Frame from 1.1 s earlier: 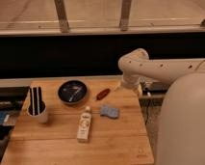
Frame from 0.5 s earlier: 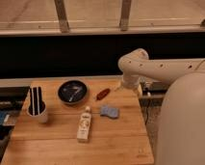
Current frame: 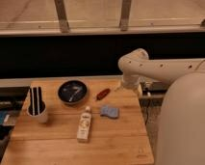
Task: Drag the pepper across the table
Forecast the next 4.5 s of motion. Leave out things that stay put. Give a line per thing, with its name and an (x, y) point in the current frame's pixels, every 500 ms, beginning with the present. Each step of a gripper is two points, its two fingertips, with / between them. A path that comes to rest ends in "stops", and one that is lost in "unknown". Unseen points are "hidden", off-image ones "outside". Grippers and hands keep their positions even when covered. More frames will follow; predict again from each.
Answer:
red pepper: (103, 94) (103, 94) (103, 94) (103, 94) (103, 94) (103, 94) (103, 94) (103, 94) (105, 95) (114, 94)
robot's right gripper: (117, 92)/(138, 96) (117, 92)/(138, 96) (117, 92)/(138, 95) (108, 85)/(129, 88) (96, 82)/(116, 84) (96, 84)/(116, 87) (97, 91)/(115, 94) (97, 92)/(113, 95) (102, 96)/(109, 97) (111, 95)/(113, 95)

